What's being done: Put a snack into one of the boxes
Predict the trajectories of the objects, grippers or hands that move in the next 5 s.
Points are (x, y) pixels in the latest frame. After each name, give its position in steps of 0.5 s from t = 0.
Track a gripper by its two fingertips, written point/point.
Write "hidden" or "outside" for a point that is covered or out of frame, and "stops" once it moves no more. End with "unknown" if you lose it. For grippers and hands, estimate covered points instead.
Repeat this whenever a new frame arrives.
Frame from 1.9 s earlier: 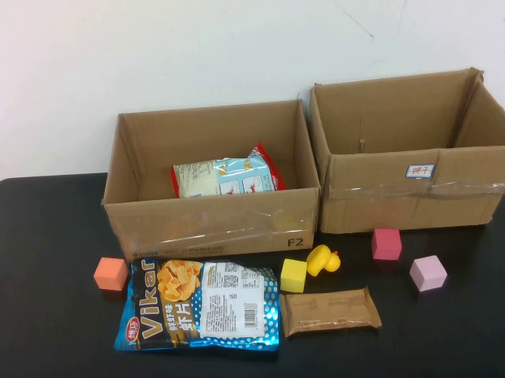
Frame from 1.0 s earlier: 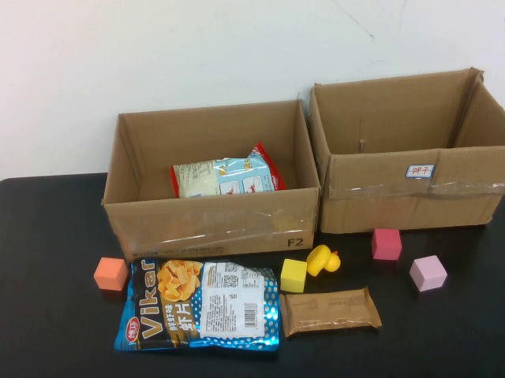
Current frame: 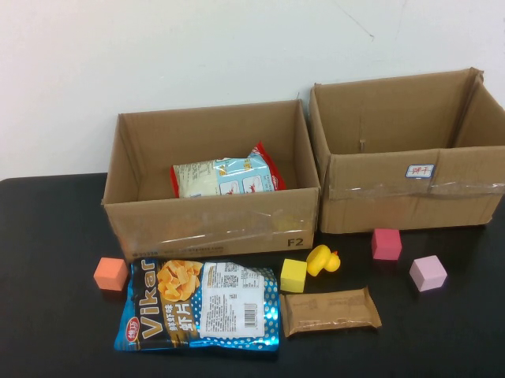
robot's left gripper: outside outside outside outside outside outside (18, 350)/(18, 350) (85, 326)/(85, 326) (192, 257)/(216, 270) (203, 263)/(244, 276) (200, 299)/(231, 304)

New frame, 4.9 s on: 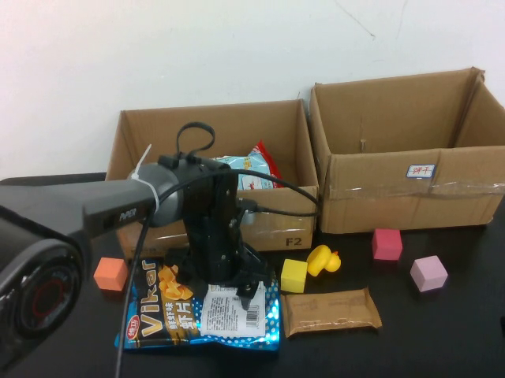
blue Vikar shrimp chips bag: (199, 304) (199, 304) (202, 300) (206, 295) (206, 291) (200, 299) (210, 241) (215, 157) (192, 157) (175, 169) (175, 169)
robot's left gripper: (197, 297)/(233, 303) (217, 305)/(218, 305) (170, 289)/(171, 289) (132, 306)/(180, 306) (154, 301)/(185, 299) (155, 311)/(166, 311) (160, 253)/(169, 253) (167, 116)/(177, 118) (129, 109)/(157, 117) (149, 93)/(149, 93) (60, 178)/(60, 178)
robot's right gripper: outside (503, 323)/(503, 323) (502, 327)/(502, 327) (500, 329)/(500, 329) (499, 330)/(500, 330) (495, 326)/(495, 326) (492, 324)/(492, 324) (490, 319)/(490, 319) (480, 312)/(482, 312) (367, 308)/(388, 277) (343, 327)/(357, 295)

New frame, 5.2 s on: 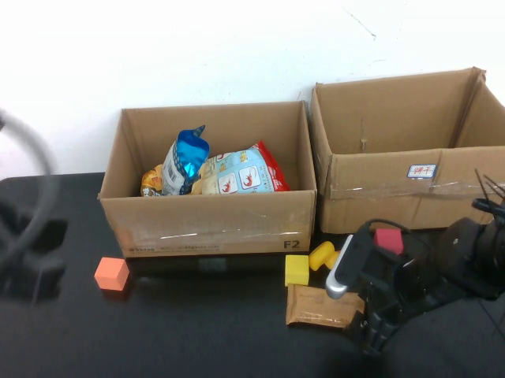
brown wrapped snack bar: (334, 309) (306, 310) (301, 308) (300, 310) (302, 319) (323, 299) (318, 150) (360, 95) (381, 64) (367, 123) (360, 148)
robot's left gripper: (38, 230)/(38, 230) outside outside outside outside outside outside outside outside outside outside
robot's right gripper: (349, 331)/(363, 299) (347, 327)/(354, 311) (337, 299)/(340, 294) (291, 311)/(306, 281) (290, 331)/(303, 306) (309, 322)/(324, 297) (320, 184)/(340, 152) (368, 72)/(401, 67) (357, 44)/(390, 43) (374, 59)/(407, 59) (339, 89)/(342, 88)

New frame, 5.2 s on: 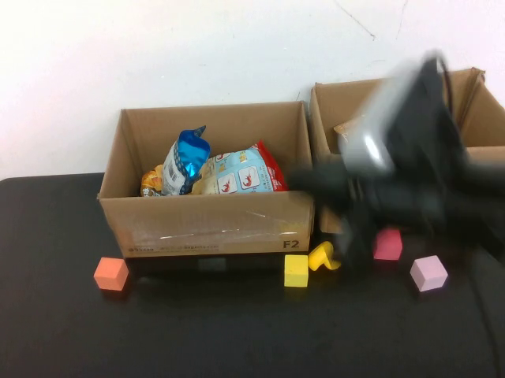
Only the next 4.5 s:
robot's right gripper: (297, 182)/(297, 182) outside outside outside outside outside outside outside outside outside

